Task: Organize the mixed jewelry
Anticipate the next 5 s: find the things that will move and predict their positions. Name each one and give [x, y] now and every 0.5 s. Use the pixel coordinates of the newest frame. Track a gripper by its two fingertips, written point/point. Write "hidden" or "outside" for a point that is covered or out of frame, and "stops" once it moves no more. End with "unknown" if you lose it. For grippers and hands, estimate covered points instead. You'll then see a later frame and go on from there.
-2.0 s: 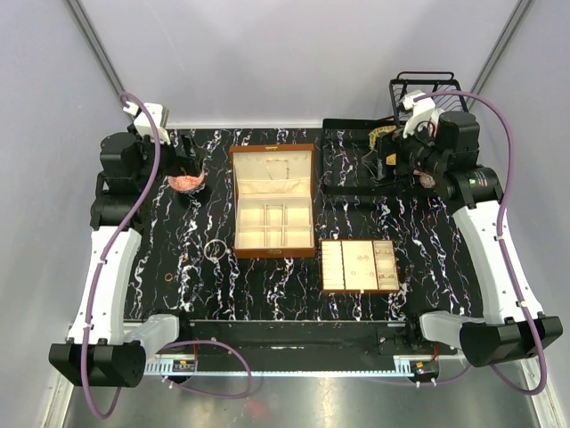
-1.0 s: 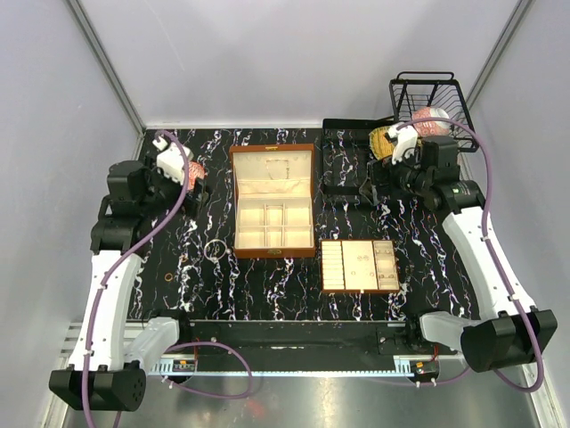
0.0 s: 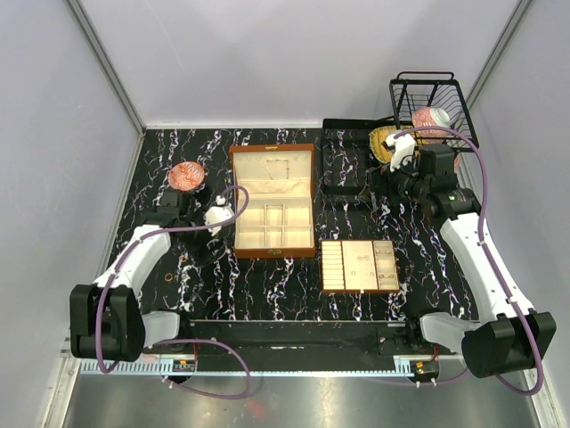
silver bangle bracelet: [215, 250] hidden hidden hidden hidden hidden hidden hidden hidden hidden [296, 217]
robot's left gripper: [205, 237]/[217, 259] [212, 248]/[221, 268] [215, 252]/[220, 261] [214, 256]/[215, 258] [215, 223]/[216, 225] [262, 215]/[263, 217] [291, 218]/[291, 220] [296, 222]/[297, 224] [296, 220]/[297, 225] [296, 213]/[299, 224] [269, 185]/[279, 203]
robot's right gripper: [361, 195]/[386, 182] [361, 198]/[385, 186] [361, 199]/[386, 186] [361, 200]/[386, 187] [363, 201]/[387, 189] [365, 201]/[391, 189] stops

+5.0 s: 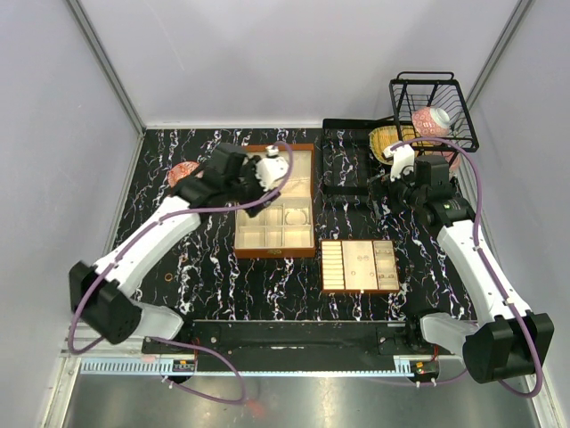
robot's left gripper: [260, 186]/[270, 204] [197, 221]/[212, 237] [183, 247]/[195, 260] [179, 250]/[188, 261] [182, 257]/[188, 265] [183, 258]/[187, 263] stops

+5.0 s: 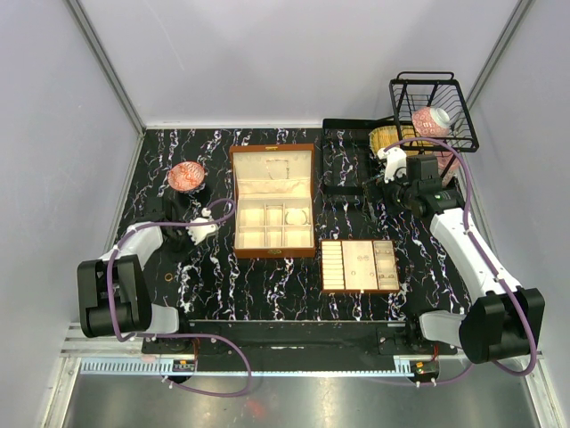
robot's left gripper: [184, 256]/[186, 260] [184, 257]/[186, 261] [186, 261]/[186, 261] [186, 262]/[186, 262] [191, 268]/[191, 268] [208, 258]/[208, 258] [214, 258]/[214, 258] [211, 259]/[211, 259] [209, 259]/[209, 260] [206, 259]/[208, 262] [204, 260]/[205, 264]
robot's right gripper: [365, 209]/[390, 198] [365, 209]/[390, 198] [365, 209]/[390, 198] [365, 209]/[390, 198] [365, 209]/[390, 198] [359, 212]/[382, 201] [349, 212]/[370, 199] stops

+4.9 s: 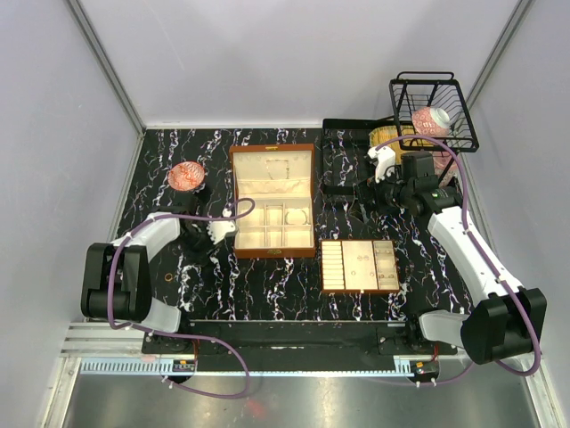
small gold ring: hidden hidden hidden hidden hidden hidden [264, 235] [267, 242] [274, 288] [263, 318] [263, 322]
robot's left gripper: [204, 260]/[205, 264] [203, 261]/[205, 264] [205, 258]/[205, 258] [206, 260]/[206, 260] [211, 256]/[211, 256] [238, 239]/[238, 239] [263, 236]/[263, 236] [269, 244]/[269, 244] [272, 243]/[272, 243] [267, 247]/[267, 247] [261, 280]/[260, 284]
robot's right gripper: [350, 212]/[372, 199] [351, 212]/[373, 199] [352, 212]/[373, 199] [352, 212]/[374, 199] [351, 212]/[373, 199] [341, 208]/[358, 192] [314, 226]/[320, 200] [293, 238]/[292, 208] [280, 244]/[277, 220] [299, 235]/[299, 213] [333, 228]/[340, 208]

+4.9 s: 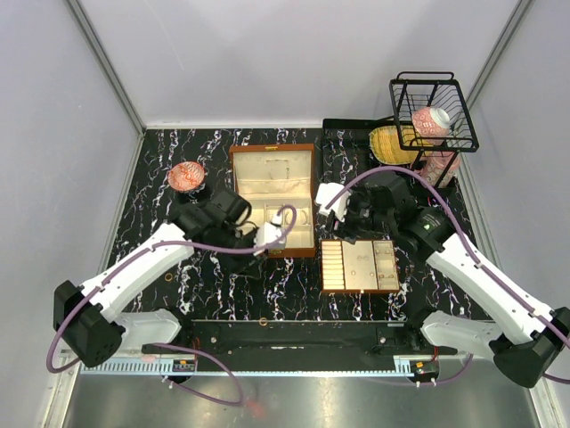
small gold ring: [263, 322] [263, 322] [263, 322] [263, 322] [263, 322] [263, 322] hidden hidden hidden hidden [336, 247]
robot's left gripper: [261, 273]/[261, 276] [262, 298]/[260, 306] [267, 311]/[265, 319] [271, 309]/[268, 317] [268, 312]/[266, 320] [268, 313]/[266, 321] [282, 304]/[280, 312] [304, 284]/[302, 290] [303, 275]/[302, 281] [302, 273]/[300, 282] [287, 230]/[289, 244]
robot's right gripper: [329, 227]/[334, 206] [349, 232]/[360, 214] [354, 234]/[366, 219] [353, 234]/[365, 219] [353, 236]/[364, 221] [353, 236]/[365, 221] [353, 236]/[365, 221] [357, 234]/[370, 219] [357, 236]/[370, 221] [356, 241]/[368, 226] [338, 251]/[346, 237]

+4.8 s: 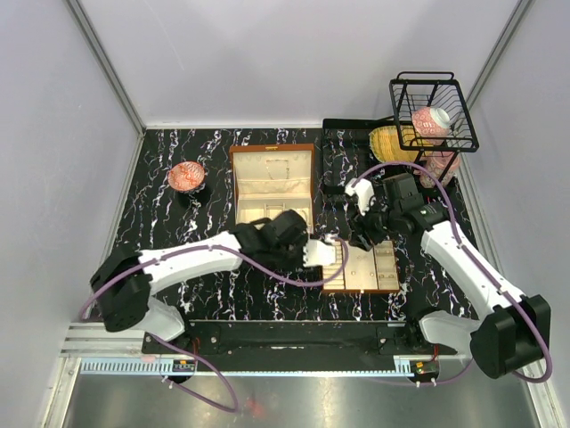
robot's left gripper: [299, 251]/[299, 264] [242, 198]/[253, 213] [214, 192]/[229, 205] [204, 190]/[221, 202] [202, 190]/[219, 202] [199, 191]/[217, 203] stops
robot's right gripper: [350, 243]/[359, 231] [310, 277]/[317, 263] [286, 288]/[292, 278] [289, 286]/[295, 278] [291, 284]/[295, 278] [293, 286]/[297, 280] [294, 288]/[297, 283] [294, 287]/[297, 283] [296, 285]/[300, 281] stops

